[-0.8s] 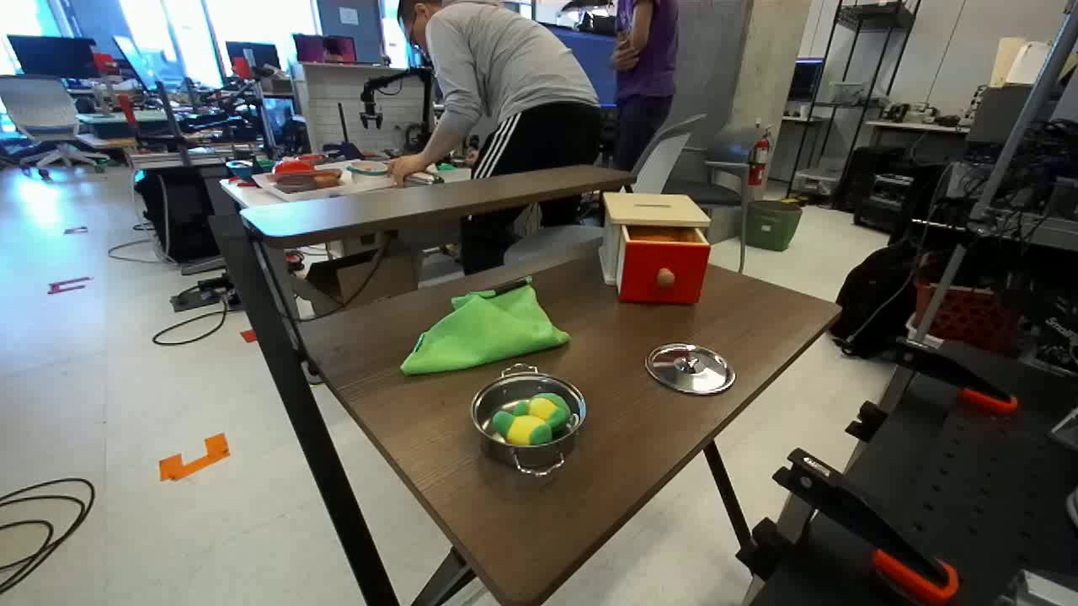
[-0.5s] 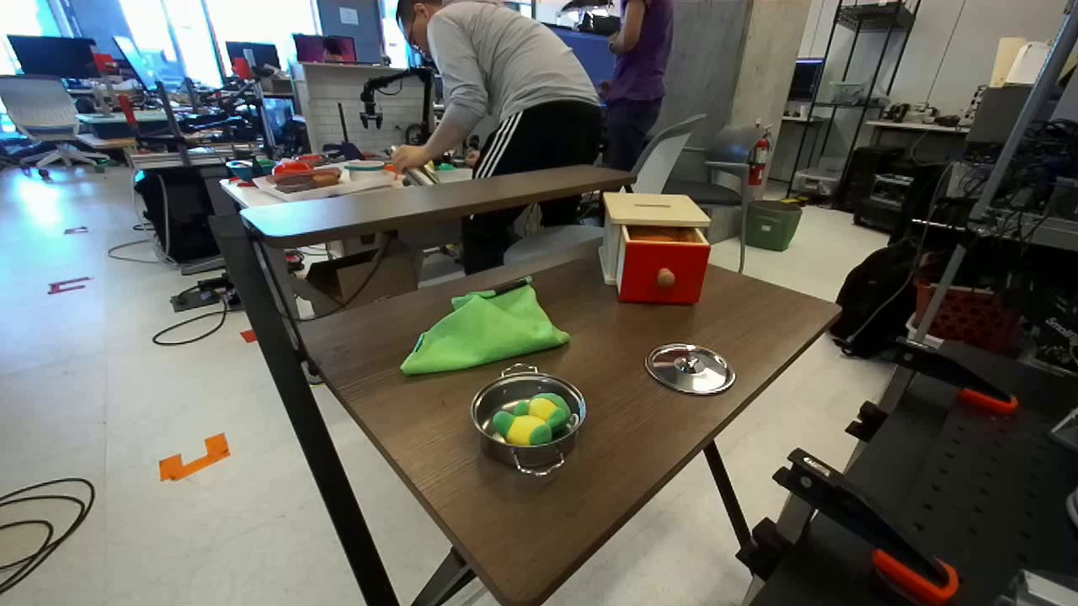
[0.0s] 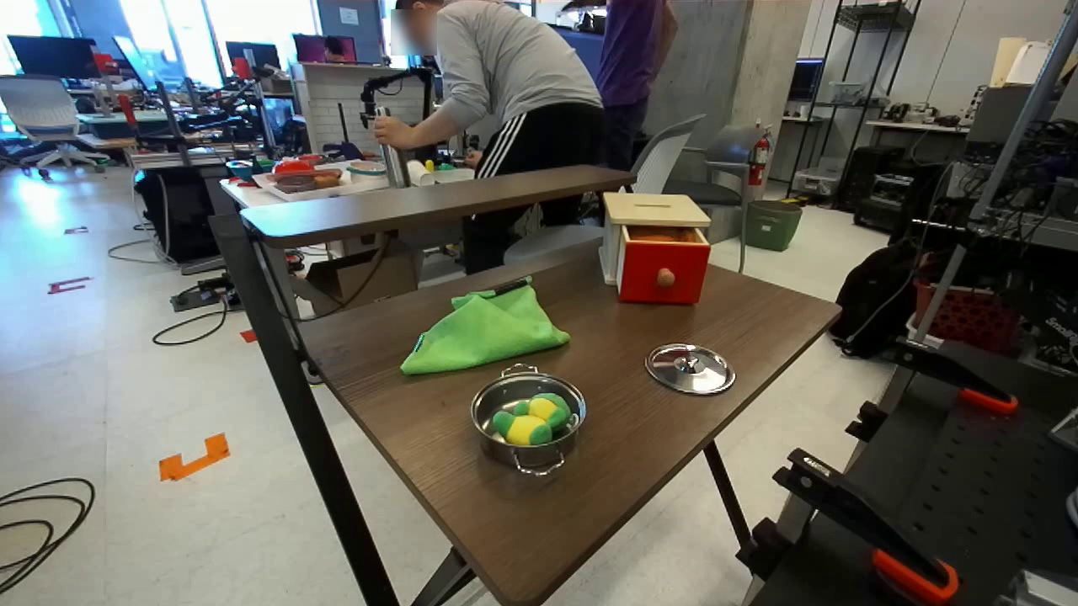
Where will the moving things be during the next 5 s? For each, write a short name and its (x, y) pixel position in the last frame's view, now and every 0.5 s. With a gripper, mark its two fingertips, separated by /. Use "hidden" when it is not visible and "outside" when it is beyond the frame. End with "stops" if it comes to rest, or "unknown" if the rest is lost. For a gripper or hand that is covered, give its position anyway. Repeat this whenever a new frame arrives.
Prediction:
gripper: outside outside outside (613, 28)/outside (558, 129)/(435, 95) (503, 180)/(381, 161) (482, 259)/(375, 253) (485, 312)/(390, 318) (481, 316)/(392, 325) (475, 339)/(389, 353) (458, 359)/(374, 377)

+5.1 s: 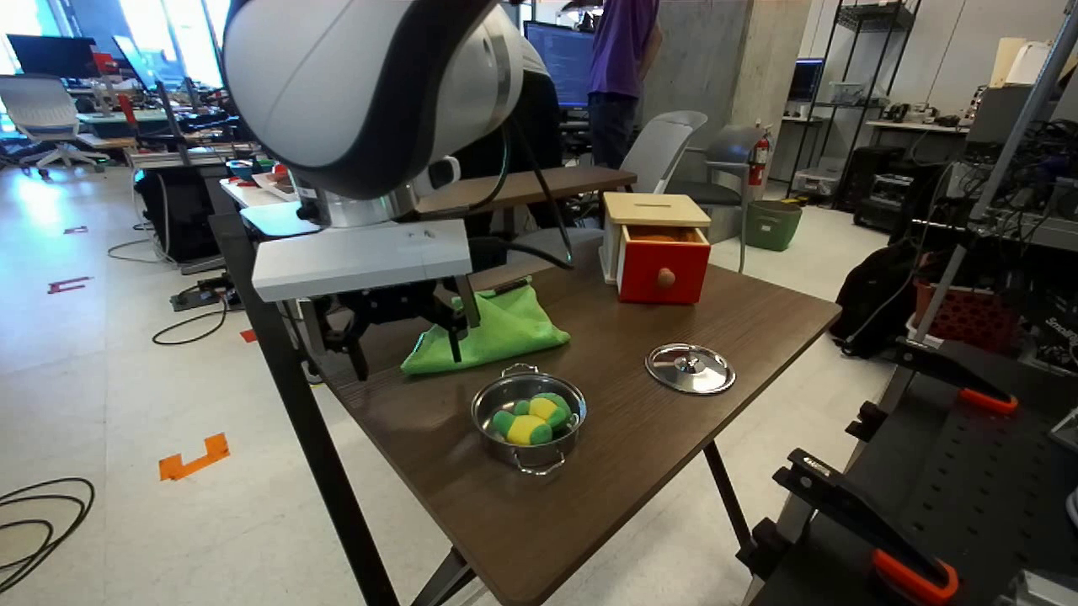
green cloth: (487, 332) (487, 332) (484, 333) (481, 335) (461, 344) (435, 338) (440, 334) (451, 335) (462, 339) (473, 342) (456, 345)
gripper: (454, 356)/(370, 373) (451, 337)/(371, 354) (453, 356)/(394, 370) (415, 367)/(401, 371) (387, 378)/(386, 378) (359, 332)/(357, 332) (392, 289)/(390, 289) (453, 309)/(451, 309) (505, 336)/(504, 336) (531, 350)/(515, 351) (546, 340)/(486, 347)

